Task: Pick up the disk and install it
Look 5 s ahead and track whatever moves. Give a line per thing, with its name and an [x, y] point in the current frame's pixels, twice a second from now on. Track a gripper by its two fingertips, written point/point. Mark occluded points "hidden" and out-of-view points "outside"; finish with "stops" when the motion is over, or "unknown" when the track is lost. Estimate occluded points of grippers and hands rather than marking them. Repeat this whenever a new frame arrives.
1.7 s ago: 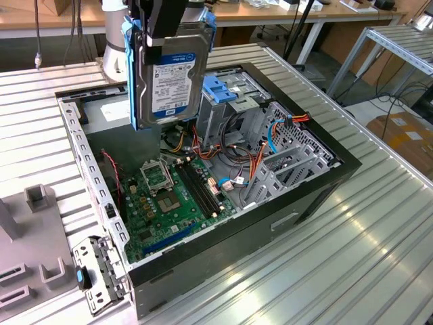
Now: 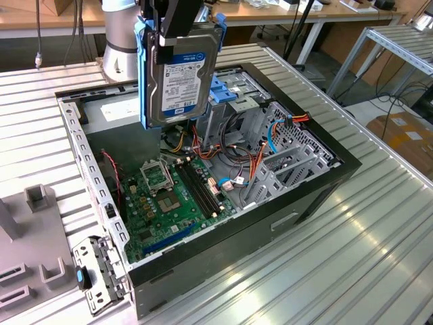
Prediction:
hard disk in blue caddy: [180, 73] [181, 74] [182, 76] [184, 78] [186, 79] [190, 79] [196, 78] [202, 78] [208, 77] [214, 76] [221, 74]
gripper: [155, 52]/[164, 63] [156, 53]/[164, 64] [157, 54]/[166, 66] [159, 57]/[168, 68] [161, 58]/[170, 70] [166, 57]/[175, 69] [172, 56]/[182, 68] [180, 55]/[189, 67] [186, 55]/[196, 65] [194, 54]/[204, 64] [201, 53]/[211, 63]

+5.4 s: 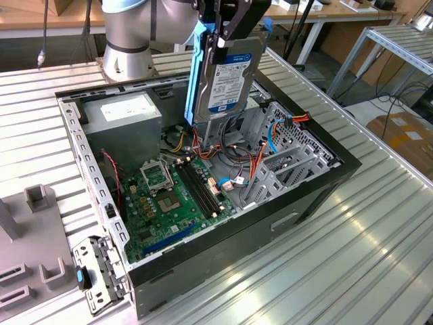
hard disk in blue caddy: [226, 73] [230, 73] [233, 74] [237, 75] [240, 78] [244, 82] [247, 86] [251, 91] [255, 96] [259, 101] [265, 108]
gripper: [208, 52]/[218, 62] [213, 51]/[223, 61] [216, 52]/[226, 62] [219, 54]/[230, 65] [224, 58]/[235, 69] [227, 61]/[238, 72] [231, 65]/[242, 77] [236, 70]/[247, 82] [239, 74]/[251, 85] [243, 78]/[256, 90] [251, 86]/[263, 98]

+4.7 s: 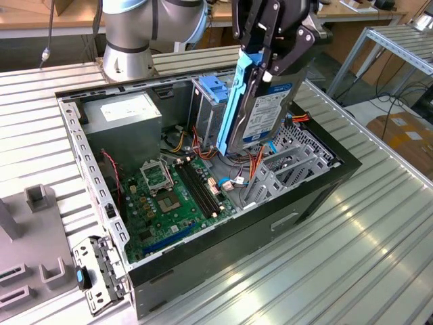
hard disk in blue caddy: [261, 103] [268, 112] [276, 118] [283, 119] [289, 120] [293, 119] [297, 117] [302, 116] [303, 117] [304, 119] [305, 121]
gripper: [246, 81]/[258, 93] [254, 89]/[267, 102] [263, 98]/[276, 112] [270, 99]/[284, 112] [282, 96]/[296, 109] [293, 94]/[307, 106] [293, 93]/[307, 106] [294, 93]/[307, 106] [294, 94]/[308, 106] [299, 96]/[312, 108] [296, 98]/[309, 109]

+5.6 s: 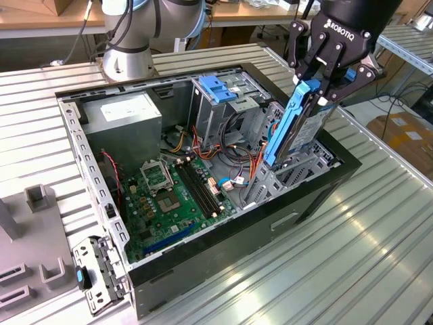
hard disk in blue caddy: [306, 123] [305, 123] [305, 124] [305, 125] [304, 126] [304, 127] [303, 129] [302, 131] [301, 133] stops
gripper: [297, 101]/[310, 112] [297, 102]/[310, 114] [297, 104]/[310, 115] [297, 105]/[309, 116] [297, 106]/[309, 117] [296, 107]/[309, 118] [296, 107]/[308, 119] [295, 110]/[307, 121] stops

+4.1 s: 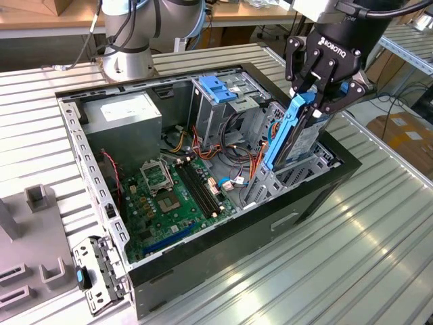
hard disk in blue caddy: [301, 133] [301, 134] [300, 135] [299, 137] [297, 140] [295, 144] [294, 146] [293, 148] [292, 150] [284, 167] [279, 177]
gripper: [294, 112]/[305, 124] [293, 113]/[305, 124] [293, 113]/[305, 124] [292, 116]/[304, 127] [290, 120]/[301, 131] [288, 123]/[299, 134] [286, 127]/[297, 138] [285, 130]/[296, 141] stops

